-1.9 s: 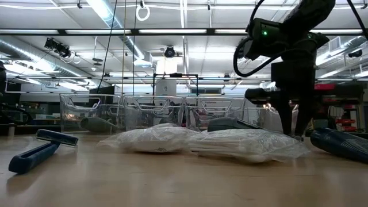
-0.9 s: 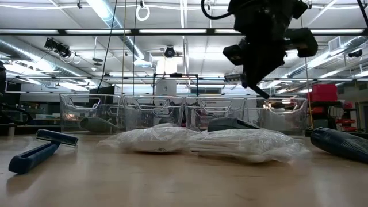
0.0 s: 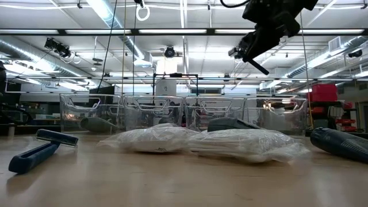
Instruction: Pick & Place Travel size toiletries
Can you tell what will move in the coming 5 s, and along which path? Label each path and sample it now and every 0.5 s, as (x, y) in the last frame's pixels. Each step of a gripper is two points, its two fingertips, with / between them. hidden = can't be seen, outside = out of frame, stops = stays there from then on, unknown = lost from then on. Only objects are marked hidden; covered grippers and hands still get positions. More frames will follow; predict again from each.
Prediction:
dark disposable razor: (249, 61) (256, 74) (260, 88) (265, 102) hidden hidden hidden hidden hidden hidden hidden
robot's right gripper: (247, 61)/(245, 61) (252, 74)/(252, 74) (257, 86)/(257, 86) (260, 104)/(261, 104) (260, 104)/(261, 104) (259, 103)/(262, 104) (255, 86)/(259, 87) (241, 66)/(242, 68) (234, 56)/(234, 57) (234, 49)/(234, 50) (235, 44)/(234, 46)

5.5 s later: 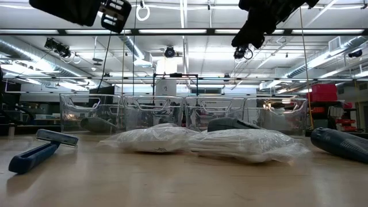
robot's left gripper: (83, 24)/(77, 21) (88, 23)/(75, 19) (84, 33)/(70, 29) (64, 50)/(47, 47) (81, 56)/(35, 48) (70, 65)/(15, 57) (67, 115)/(12, 116) (69, 142)/(14, 146) (65, 151)/(10, 156) (54, 152)/(24, 154) (48, 152)/(32, 153)

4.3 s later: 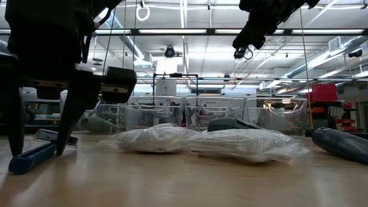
blue disposable razor: (43, 151) (43, 152) (42, 152) (65, 122) (88, 92) (111, 62) (142, 45) (166, 33) (180, 25) stops
robot's left gripper: (58, 152)/(18, 155) (50, 152)/(30, 154) (48, 152)/(32, 153) (40, 137)/(27, 137) (45, 94)/(33, 94) (114, 67)/(108, 66) (142, 50)/(138, 49) (173, 34)/(172, 33) (183, 26)/(183, 25) (185, 23)/(185, 22) (184, 23)/(184, 22)
robot's right gripper: (235, 45)/(234, 47) (235, 45)/(234, 47) (235, 45)/(234, 47) (235, 45)/(234, 47) (235, 45)/(234, 46) (235, 45)/(234, 47) (235, 45)/(234, 46) (217, 21)/(217, 23) (213, 11)/(213, 13) outside/(210, 4) outside/(204, 12)

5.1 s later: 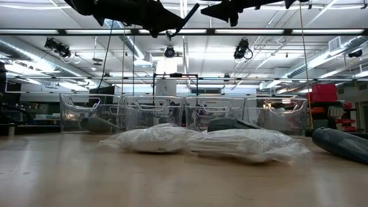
blue disposable razor: (182, 23) (182, 23) (182, 23) (182, 23) (183, 23) (183, 24) (185, 30) (188, 38) (200, 46) (212, 55) (235, 69)
robot's left gripper: (184, 23)/(184, 22) (184, 23)/(184, 22) (184, 23)/(184, 22) (184, 23)/(184, 22) (184, 23)/(184, 21) (184, 24)/(184, 20) (183, 21)/(183, 17) (181, 20)/(182, 15) (181, 18)/(181, 16) (181, 18)/(181, 18) (169, 13)/(169, 13)
robot's right gripper: outside/(201, 12) (191, 3)/(193, 15) (192, 7)/(193, 12) (192, 8)/(192, 11) (192, 8)/(192, 11) (192, 9)/(192, 11) (192, 11)/(193, 14) (195, 24)/(196, 26) (199, 35)/(200, 37) (216, 39)/(217, 40) (236, 52)/(237, 53)

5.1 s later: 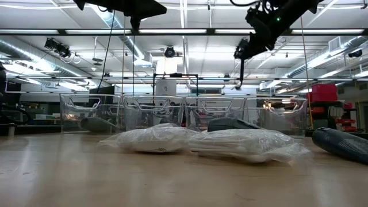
blue disposable razor: (241, 73) (253, 79) (256, 86) (259, 94) (261, 103) (263, 111) (265, 120) hidden hidden hidden hidden
robot's left gripper: (166, 11)/(166, 11) (166, 12)/(166, 12) (166, 13)/(166, 13) (165, 16)/(165, 16) stops
robot's right gripper: (242, 59)/(242, 59) (251, 66)/(251, 65) (254, 68)/(253, 66) (255, 82)/(254, 80) (256, 84)/(254, 81) (257, 86)/(254, 80) (257, 86)/(254, 80) (248, 83)/(246, 81) (237, 75)/(236, 74) (236, 68)/(235, 68) (234, 53)/(233, 54)

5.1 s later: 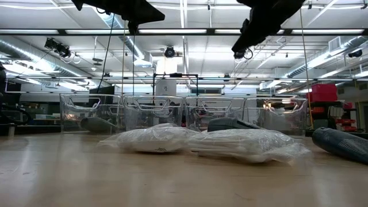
robot's right gripper: (235, 50)/(234, 51) (243, 40)/(241, 42) (255, 34)/(247, 42) (285, 33)/(262, 48) (313, 65)/(275, 74) (338, 102)/(291, 105) (355, 134)/(305, 133) (345, 144)/(304, 142) (340, 144)/(311, 143) (346, 144)/(321, 143) (350, 144)/(327, 144)

